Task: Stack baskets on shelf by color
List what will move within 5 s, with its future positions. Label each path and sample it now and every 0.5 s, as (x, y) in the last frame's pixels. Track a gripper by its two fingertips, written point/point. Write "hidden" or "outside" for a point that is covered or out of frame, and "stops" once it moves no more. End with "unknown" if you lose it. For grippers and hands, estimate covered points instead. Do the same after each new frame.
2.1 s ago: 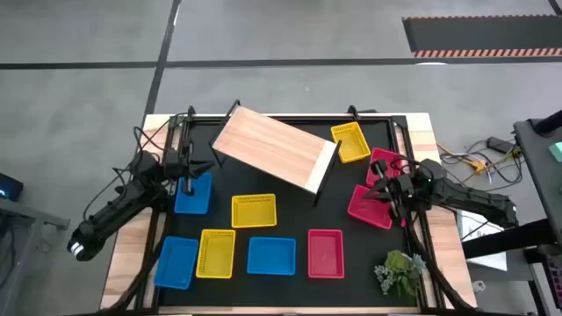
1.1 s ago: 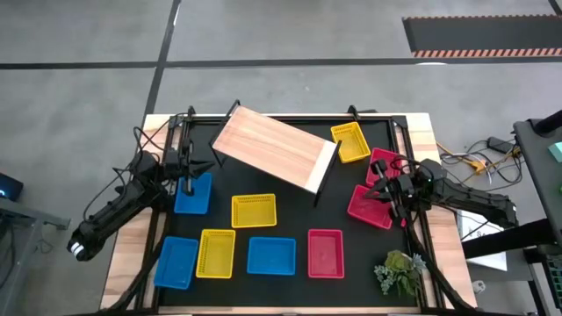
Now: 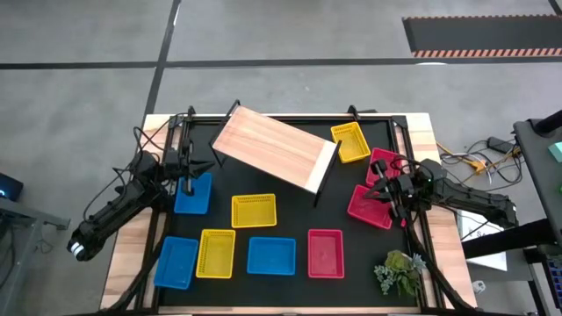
left gripper: (214, 162)/(214, 164) (214, 162)/(214, 164) (213, 161)/(213, 162) (212, 159)/(212, 161) (175, 141)/(177, 143) (165, 134)/(166, 136) (161, 130)/(163, 132) (157, 126)/(159, 127) (178, 117)/(180, 118) (201, 124)/(202, 127) (219, 145)/(219, 148)
right gripper: (364, 197)/(364, 195) (364, 197)/(364, 195) (364, 197)/(364, 195) (364, 197)/(364, 195) (364, 190)/(364, 188) (368, 182)/(368, 179) (372, 173)/(372, 170) (376, 164)/(376, 162) (343, 173)/(343, 170) stops

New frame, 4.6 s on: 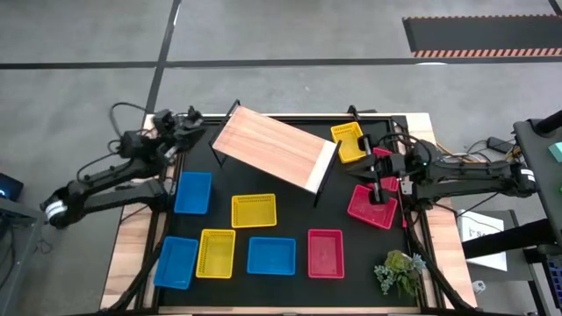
left gripper: (205, 126)/(206, 128) (222, 150)/(222, 153) (238, 175)/(238, 178) (259, 185)/(257, 208) (259, 195)/(259, 228) (238, 204)/(244, 227) (235, 207)/(243, 221) (233, 212)/(244, 216) (234, 212)/(241, 214) stops
right gripper: (345, 172)/(345, 169) (347, 174)/(347, 171) (348, 175)/(348, 173) (349, 176)/(349, 173) (351, 180)/(351, 178) (358, 186)/(358, 184) stops

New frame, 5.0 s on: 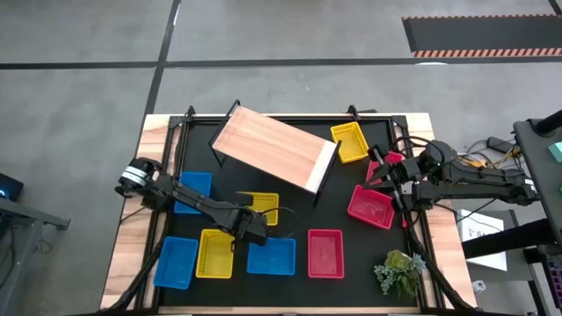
yellow plastic basket: (257, 209) (272, 209) (288, 209) (278, 158) (265, 127) (259, 136) (258, 134) (257, 135) (254, 132) (245, 130) (242, 130)
left gripper: (237, 210)/(240, 211) (251, 211)/(254, 211) (265, 211)/(268, 212) (261, 164)/(264, 165) (253, 133)/(256, 134) (247, 139)/(250, 140) (246, 136)/(249, 137) (246, 137)/(249, 138) (242, 131)/(245, 132) (232, 129)/(235, 129) (229, 127)/(231, 128)

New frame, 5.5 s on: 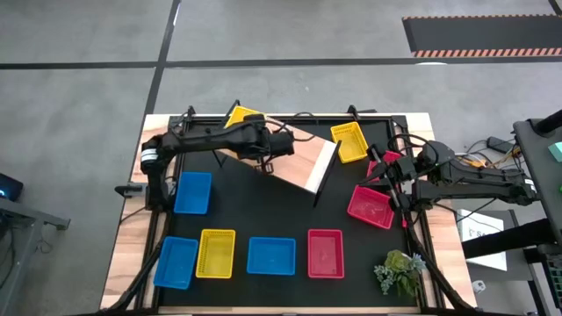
left gripper: (227, 126)/(229, 127) (226, 126)/(229, 127) (223, 126)/(233, 132) (228, 149)/(242, 158) (234, 173)/(250, 184) (239, 188)/(254, 198) (242, 192)/(249, 195) (236, 178)/(238, 181) (231, 172)/(232, 174) stops
right gripper: (357, 185)/(357, 183) (357, 185)/(357, 183) (357, 185)/(357, 183) (357, 185)/(357, 183) (357, 185)/(357, 183) (350, 183)/(350, 181) (332, 179)/(332, 176) (321, 167)/(322, 162) (336, 152)/(338, 137) (349, 154)/(351, 137) (362, 161)/(363, 143)

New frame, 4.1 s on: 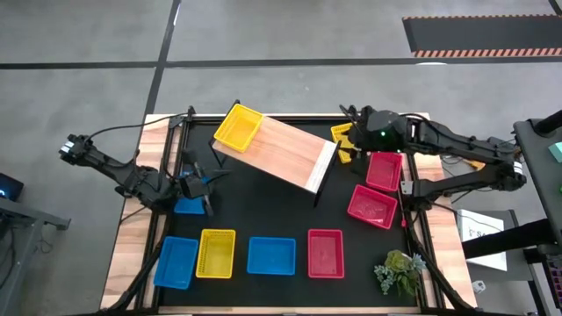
pink plastic basket: (384, 170) (384, 170) (384, 170) (384, 170) (384, 170) (384, 170) (384, 170) (384, 170) (384, 170) (379, 155) (365, 134)
right gripper: (339, 149)/(342, 133) (352, 156)/(354, 138) (364, 162)/(366, 144) (377, 169)/(378, 149) (380, 164)/(380, 148) (382, 161)/(382, 148) (383, 157)/(383, 150) (383, 155)/(383, 152) (384, 153)/(384, 150) (383, 138)/(383, 135) (369, 118)/(369, 115)

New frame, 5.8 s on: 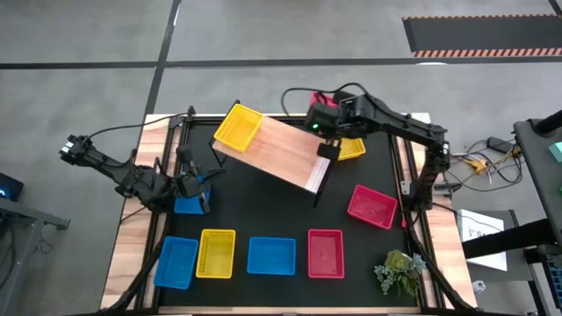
pink plastic basket: (324, 114) (304, 136) (306, 143) (306, 145) (306, 146) (307, 147) (309, 149) (310, 156) (306, 160) stops
right gripper: (326, 98)/(326, 96) (303, 119)/(303, 117) (303, 127)/(303, 125) (302, 128)/(302, 125) (302, 127)/(302, 125) (305, 128)/(305, 126) (310, 130)/(310, 127) (318, 136)/(319, 133) (318, 140)/(321, 131) (330, 136)/(334, 123) (332, 159)/(334, 145)

